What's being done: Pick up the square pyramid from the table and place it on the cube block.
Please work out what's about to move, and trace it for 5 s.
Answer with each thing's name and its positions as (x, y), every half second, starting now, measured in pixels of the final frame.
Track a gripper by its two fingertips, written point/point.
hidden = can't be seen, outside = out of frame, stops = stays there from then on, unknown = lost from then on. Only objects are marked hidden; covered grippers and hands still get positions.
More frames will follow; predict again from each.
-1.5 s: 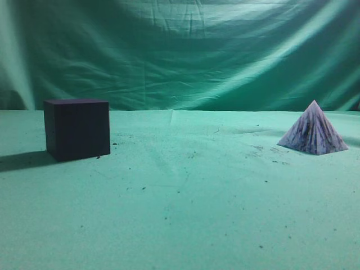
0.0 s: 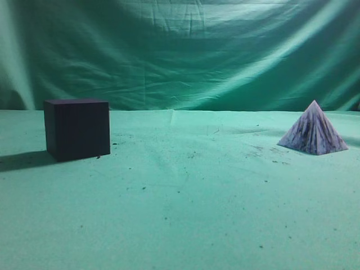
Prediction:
marbled purple square pyramid: (313, 132) (313, 132) (313, 132) (313, 132) (316, 130) (290, 103) (117, 10) (83, 71) (75, 81) stops
black robot gripper: outside outside outside (281, 135)/(333, 126) (292, 149)/(334, 136) (274, 117)/(306, 108) (100, 13)/(138, 14) (63, 68)/(108, 68) (52, 12)/(111, 20) outside outside

